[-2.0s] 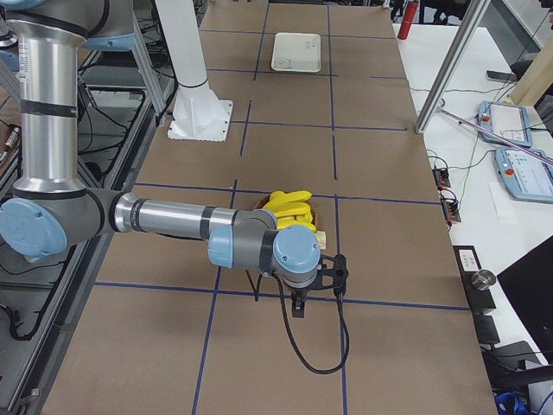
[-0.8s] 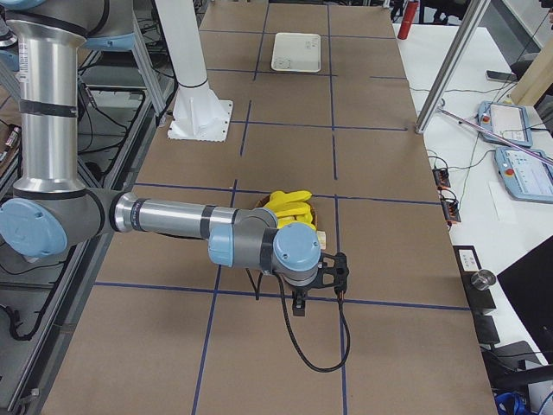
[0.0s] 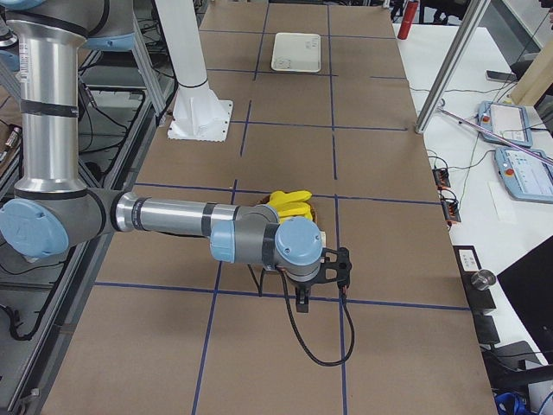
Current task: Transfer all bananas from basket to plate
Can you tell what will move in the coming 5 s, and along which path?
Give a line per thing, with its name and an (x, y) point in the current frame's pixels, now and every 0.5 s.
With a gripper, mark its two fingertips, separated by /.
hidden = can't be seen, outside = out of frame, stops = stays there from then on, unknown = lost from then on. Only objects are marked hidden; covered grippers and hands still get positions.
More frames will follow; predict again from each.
robot's right gripper: (305, 266)/(304, 300) (314, 230)/(319, 261) (316, 201)/(324, 227) (305, 187)/(311, 211) (293, 177)/(299, 199) (286, 184)/(292, 203) (281, 184)/(287, 200) (284, 179)/(289, 194) (284, 181)/(290, 196) (279, 189)/(284, 204) (277, 192)/(282, 207)

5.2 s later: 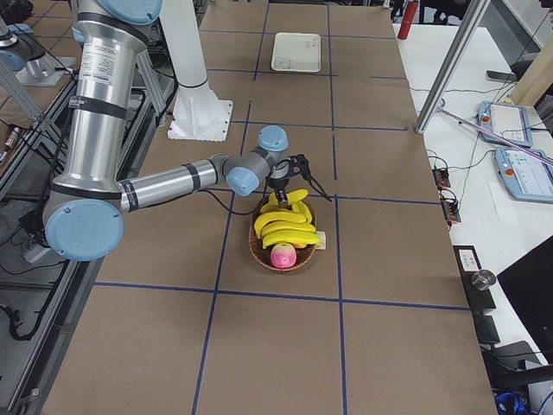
yellow banana: (287, 199) (286, 199) (286, 200) (287, 199) (294, 175) (302, 148) (306, 123) (305, 100) (300, 92) (296, 85) (294, 84)
robot's left gripper: outside outside outside outside outside outside outside (326, 23)/(327, 22) (315, 51)/(321, 45) (300, 66)/(306, 60) (297, 76)/(303, 70)
robot's right gripper: (277, 193)/(282, 207) (278, 194)/(282, 208) (278, 196)/(282, 210) (279, 197)/(282, 206) (282, 181)/(285, 190) (292, 150)/(295, 160) (298, 114)/(299, 124) (294, 98)/(294, 107) (286, 90)/(286, 99) (284, 82)/(284, 91) (280, 81)/(280, 90)

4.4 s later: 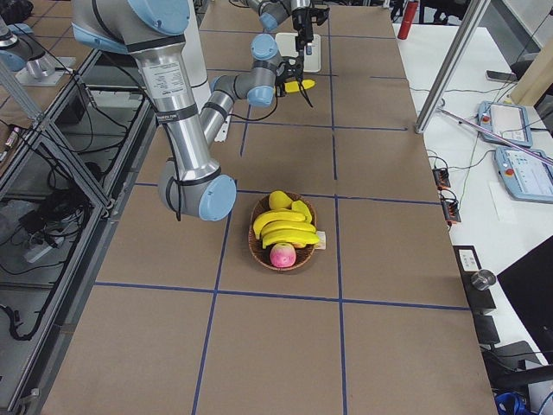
yellow banana: (296, 86) (294, 84) (292, 83) (290, 82) (291, 82) (296, 81) (302, 66) (308, 44) (307, 37) stops
robot's left gripper: (303, 62)/(310, 56) (297, 74)/(303, 69) (293, 81)/(299, 77) (289, 85)/(294, 81) (292, 86)/(294, 85) (296, 85)/(298, 84) (311, 70)/(313, 71) (314, 45)/(316, 48) (312, 33)/(313, 36) stops
robot's right gripper: (285, 84)/(285, 93) (281, 81)/(281, 90) (278, 81)/(278, 90) (278, 81)/(278, 89) (278, 78)/(278, 91) (278, 72)/(278, 93) (284, 77)/(282, 97) (286, 94)/(285, 113) stops

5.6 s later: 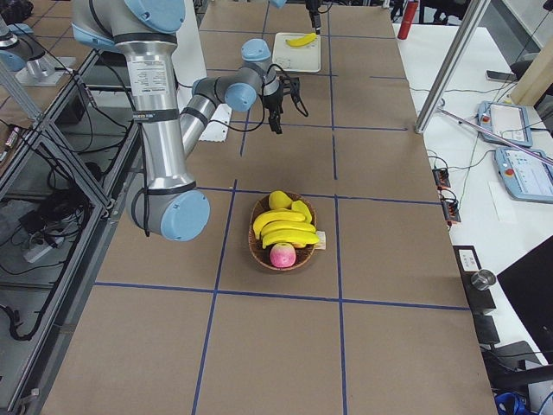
yellow banana: (277, 218) (277, 218) (277, 218) (277, 218) (277, 218) (277, 218) (277, 218) (277, 218) (280, 190) (283, 150) (287, 110)
robot's left gripper: (315, 28)/(318, 35) (308, 48)/(313, 53) (304, 55)/(308, 59) (299, 63)/(303, 66) (299, 63)/(302, 67) (299, 64)/(302, 67) (299, 64)/(302, 68) stops
robot's right gripper: (281, 114)/(280, 133) (277, 151)/(278, 168) (280, 188)/(280, 203) (280, 207)/(283, 222) (282, 203)/(285, 217) (277, 207)/(280, 222) (273, 210)/(276, 224) (271, 213)/(273, 223) (270, 209)/(271, 215) (268, 166)/(270, 172) (282, 107)/(283, 115)

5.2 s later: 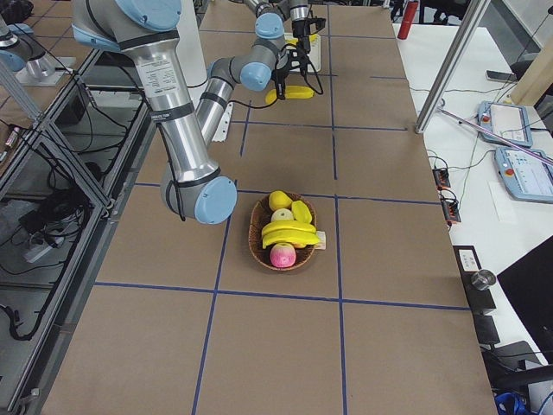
yellow banana: (289, 93) (282, 85) (278, 78) (278, 77) (279, 77) (279, 77) (284, 75) (291, 73) (298, 70) (301, 65) (301, 56)
robot's left gripper: (303, 67)/(307, 66) (298, 71)/(305, 64) (289, 79)/(296, 71) (280, 85)/(286, 79) (279, 84)/(284, 79) (279, 84)/(284, 78) (282, 83)/(284, 80) (286, 82)/(289, 79) (301, 81)/(304, 80) (311, 60)/(313, 62) (308, 46)/(309, 49)
robot's right gripper: (283, 92)/(283, 101) (274, 78)/(275, 88) (268, 75)/(269, 85) (268, 74)/(268, 83) (268, 73)/(269, 83) (268, 74)/(269, 83) (268, 74)/(269, 84) (268, 67)/(269, 88) (272, 68)/(273, 89) (284, 83)/(283, 103) (291, 96)/(289, 116)

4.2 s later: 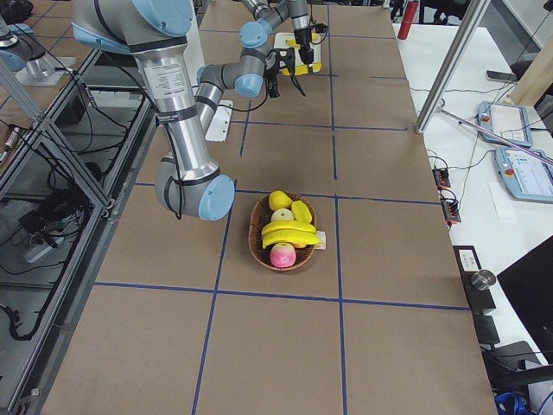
yellow banana: (301, 69) (301, 61) (301, 53) (301, 46) stops
robot's left gripper: (308, 74)/(310, 74) (310, 52)/(311, 54) (307, 47)/(308, 50) (305, 46)/(307, 50) (307, 37)/(309, 45) (309, 30)/(312, 35) (311, 32)/(315, 36) stops
robot's right gripper: (277, 73)/(277, 94) (289, 89)/(287, 109) (293, 101)/(290, 121) (294, 104)/(292, 123) (296, 120)/(295, 139) (293, 157)/(296, 176) (284, 190)/(288, 209) (280, 210)/(284, 229) (279, 217)/(281, 231) stops

